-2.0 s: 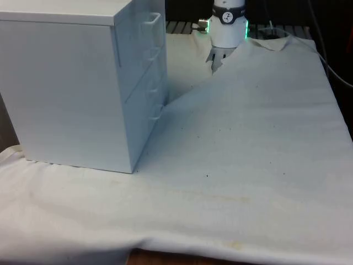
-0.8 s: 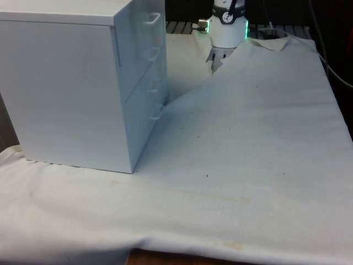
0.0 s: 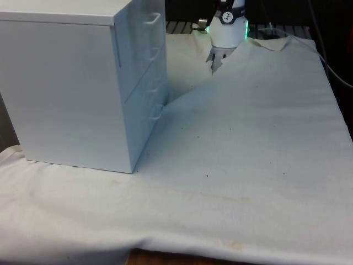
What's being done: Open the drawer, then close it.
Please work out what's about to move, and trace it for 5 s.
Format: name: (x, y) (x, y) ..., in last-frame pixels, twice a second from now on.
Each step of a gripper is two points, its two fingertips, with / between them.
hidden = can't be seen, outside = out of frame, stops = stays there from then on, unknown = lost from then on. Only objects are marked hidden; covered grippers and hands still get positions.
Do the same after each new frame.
white drawer with handle: (97, 23) (97, 23) (97, 23) (97, 23) (100, 23) (104, 24) (118, 25) (139, 26) (161, 29) (169, 32) (173, 35)
black robot gripper: (167, 4)/(207, 25) (156, 12)/(195, 33) (148, 17)/(188, 39) (151, 20)/(180, 39) (154, 22)/(174, 36) (159, 23)/(168, 31) (174, 24)/(179, 31) (196, 26)/(200, 33) (218, 28)/(223, 35) (228, 29)/(235, 36) (235, 30)/(243, 37)

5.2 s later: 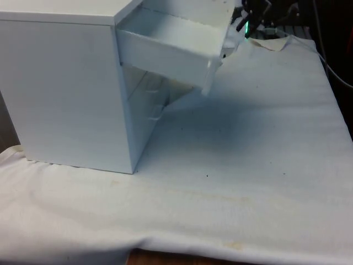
white drawer with handle: (174, 36) (172, 39) (170, 40) (170, 40) (170, 40) (170, 40) (167, 38) (160, 34) (154, 31) (148, 29) (139, 26)
black robot gripper: (238, 30)/(247, 37) (240, 23)/(262, 44) (241, 26)/(273, 56) (242, 44)/(275, 70) (241, 54)/(265, 73) (238, 60)/(247, 68) (231, 57)/(234, 61) (220, 44)/(223, 47) (208, 32)/(211, 36) (196, 24)/(200, 28) (188, 16)/(191, 20)

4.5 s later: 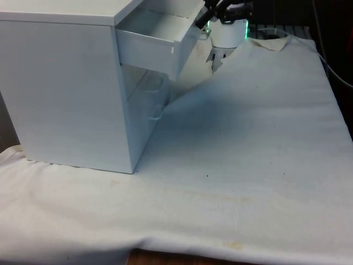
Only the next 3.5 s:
white drawer with handle: (148, 29) (139, 26) (125, 25) (110, 24) (101, 23) (96, 23) stops
black robot gripper: (196, 24)/(200, 28) (188, 16)/(191, 20) (174, 13)/(177, 16) (158, 12)/(161, 16) (151, 9)/(154, 13) (152, 8)/(155, 11) (172, 17)/(175, 21) (187, 25)/(191, 29)

